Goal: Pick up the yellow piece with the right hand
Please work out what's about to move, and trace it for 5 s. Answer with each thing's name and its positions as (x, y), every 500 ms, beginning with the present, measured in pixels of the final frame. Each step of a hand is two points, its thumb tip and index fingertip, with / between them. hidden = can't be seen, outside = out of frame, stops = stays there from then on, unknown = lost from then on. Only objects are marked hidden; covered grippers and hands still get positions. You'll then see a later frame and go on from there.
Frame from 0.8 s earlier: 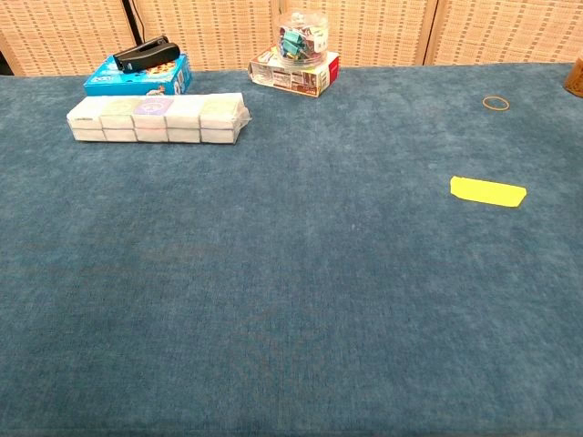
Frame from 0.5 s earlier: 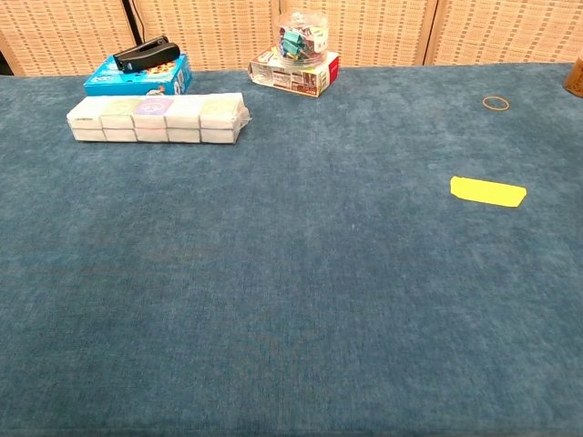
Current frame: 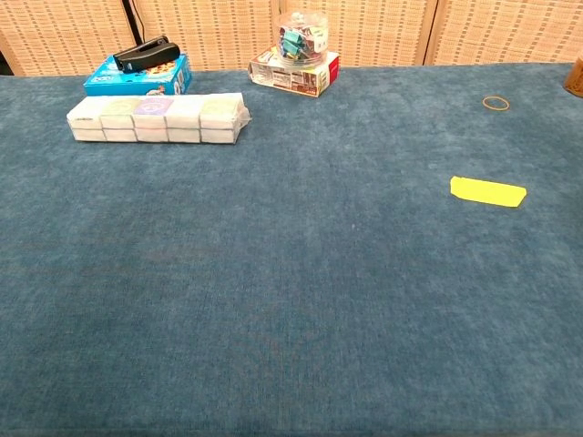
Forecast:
yellow tape strip: (487, 192) (487, 192) (487, 192) (487, 192) (487, 192) (487, 192) (484, 190) (484, 190) (482, 184) stops
right robot hand: outside (557, 208)/(493, 96) (491, 208)/(434, 123) (486, 212)/(431, 136) (503, 209)/(444, 135) (504, 211)/(444, 139) (494, 198)/(444, 128) (493, 198)/(455, 147) (489, 186)/(469, 167) (487, 177)/(480, 175) (486, 176)/(482, 175)

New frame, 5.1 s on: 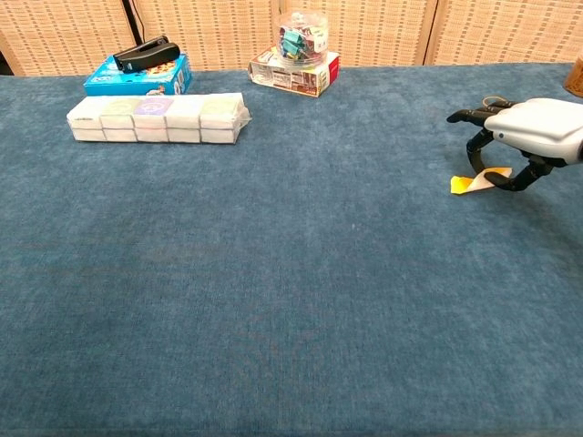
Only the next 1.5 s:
yellow tape strip: (479, 180) (453, 160) (446, 73) (541, 108)
right robot hand: (486, 176)/(482, 174) (449, 147)/(446, 147) (450, 53)/(450, 52) (545, 85)/(550, 84)

